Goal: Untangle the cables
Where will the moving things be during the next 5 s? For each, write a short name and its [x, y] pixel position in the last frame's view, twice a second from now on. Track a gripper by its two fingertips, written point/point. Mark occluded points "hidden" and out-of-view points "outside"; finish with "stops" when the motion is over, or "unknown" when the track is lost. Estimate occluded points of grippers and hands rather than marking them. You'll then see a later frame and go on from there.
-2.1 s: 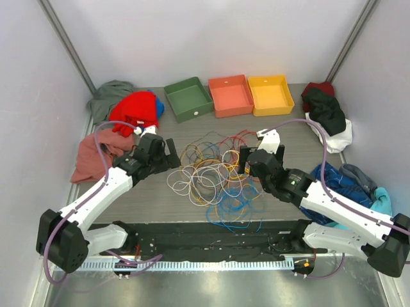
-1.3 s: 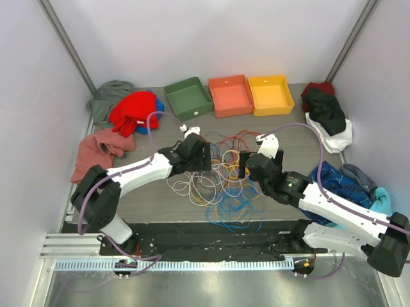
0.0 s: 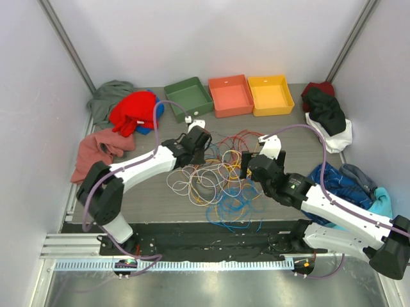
robot's left gripper: [199, 159]/[199, 159] [200, 174]/[214, 179] [204, 171]/[208, 173] [204, 172]/[207, 173] [200, 171]/[201, 171] [198, 166]/[212, 170] [201, 182]/[213, 188] [207, 183]/[211, 185] [202, 181]/[211, 185] [204, 179]/[213, 182] [211, 178]/[212, 178]

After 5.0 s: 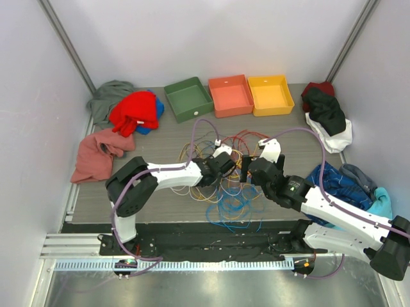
long white cable: [203, 176] [202, 175] [202, 175] [201, 175] [200, 175] [196, 160] [192, 144] [190, 140] [189, 138] [187, 138] [200, 130]
thin white cable: [192, 181] [192, 181] [192, 181] [190, 181] [189, 182] [189, 179] [185, 192] [183, 194] [181, 194] [181, 194] [197, 183]
robot's left gripper: [211, 178]/[212, 178] [206, 168]/[208, 168] [205, 177]/[218, 177] [204, 175]/[213, 172] [208, 174]/[208, 173] [201, 112]/[202, 112] [201, 65]/[201, 65] [202, 61]/[202, 61] [204, 63]/[205, 63] [203, 71]/[204, 71] [187, 84]/[187, 84]
robot's right gripper: [244, 169]/[267, 169] [243, 170]/[267, 169] [243, 170]/[267, 170] [244, 170]/[267, 170] [244, 170]/[267, 170] [234, 167]/[256, 165] [217, 158]/[236, 152] [199, 168]/[216, 160] [186, 168]/[203, 162] [190, 154]/[193, 154] [211, 132]/[211, 132]

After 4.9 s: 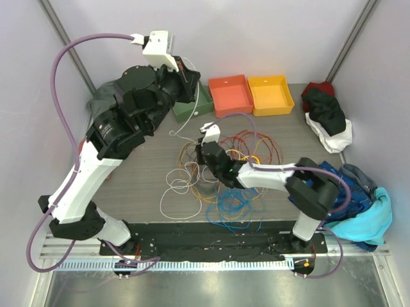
long white cable: [186, 137] [236, 113] [254, 128] [243, 127] [244, 127] [240, 116] [261, 86] [275, 71] [274, 64] [278, 64] [283, 70]
thin white cable: [181, 194] [235, 155] [302, 169] [298, 167] stops
robot's left gripper: [198, 73]/[199, 73] [180, 114]/[181, 114] [177, 133]/[202, 132] [186, 134]/[207, 139] [199, 140]/[217, 151] [177, 145]/[195, 149] [169, 167]/[186, 166] [176, 175]/[193, 174] [178, 177]/[194, 176] stops
robot's right gripper: [198, 147]/[198, 147] [260, 84]/[260, 84] [262, 80]/[262, 80] [260, 88]/[260, 88] [252, 85]/[252, 85] [254, 53]/[254, 53] [281, 11]/[281, 11] outside outside [305, 9]/[305, 10] outside

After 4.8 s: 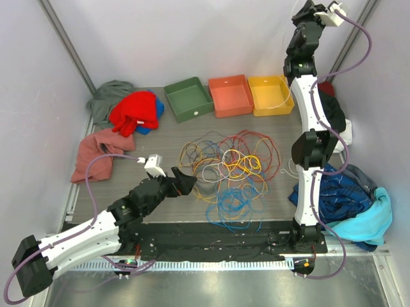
long white cable: [283, 68] [283, 72] [283, 76] [281, 80] [275, 85] [270, 90] stops
robot's right gripper: [309, 1]/[309, 1] outside outside [297, 18]/[297, 18] [288, 45]/[288, 45] [270, 72]/[277, 76] [273, 68]/[285, 76] [282, 88]/[293, 97] [283, 121]/[293, 128] [285, 124]/[292, 130] [286, 118]/[290, 122]

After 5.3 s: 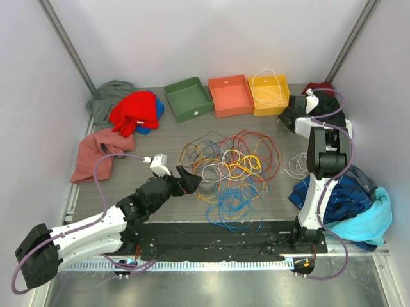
thin white cable: [297, 166] [297, 166] [297, 166] [297, 166] [297, 166] [297, 166] [297, 166] [297, 166] [297, 167] [297, 159] [296, 148]
robot's left gripper: [184, 179]/[200, 176] [184, 179]/[201, 177] [184, 178]/[201, 176] [183, 177]/[200, 175] [183, 177]/[201, 175] [183, 177]/[200, 176] [184, 178]/[201, 176] [196, 174]/[213, 172] [196, 178]/[212, 178] [191, 180]/[207, 179] [191, 182]/[208, 182]
robot's right gripper: [284, 117]/[291, 122] [284, 124]/[290, 129] [281, 115]/[288, 121] [280, 116]/[282, 118] [279, 97]/[279, 97] [269, 83]/[276, 89] [266, 91]/[276, 98] [282, 133]/[293, 142] [293, 156]/[304, 165] [302, 170]/[303, 170] [306, 109]/[306, 109]

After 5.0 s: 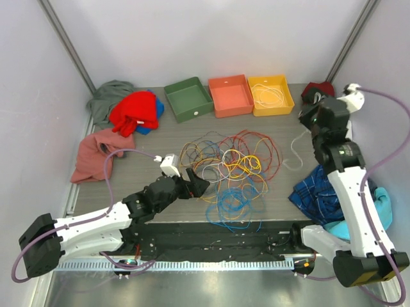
thin white cable: [297, 149] [284, 113] [271, 93] [268, 96] [266, 98] stops
robot's left gripper: [191, 182]/[208, 182] [191, 183]/[208, 182] [184, 182]/[202, 181] [183, 182]/[203, 182] [184, 181]/[204, 181] [182, 178]/[201, 178] [185, 170]/[207, 169] [205, 157]/[227, 156] [217, 149]/[232, 150] [218, 147]/[218, 147] [183, 91]/[184, 91]
robot's right gripper: [306, 109]/[306, 109] [300, 56]/[300, 56] [279, 52]/[280, 52] [271, 64]/[271, 64] [256, 77]/[267, 84] [270, 77]/[283, 85] [243, 114]/[257, 119] [261, 150]/[274, 155] [260, 159]/[273, 163] [262, 157]/[275, 161] [256, 160]/[269, 164]

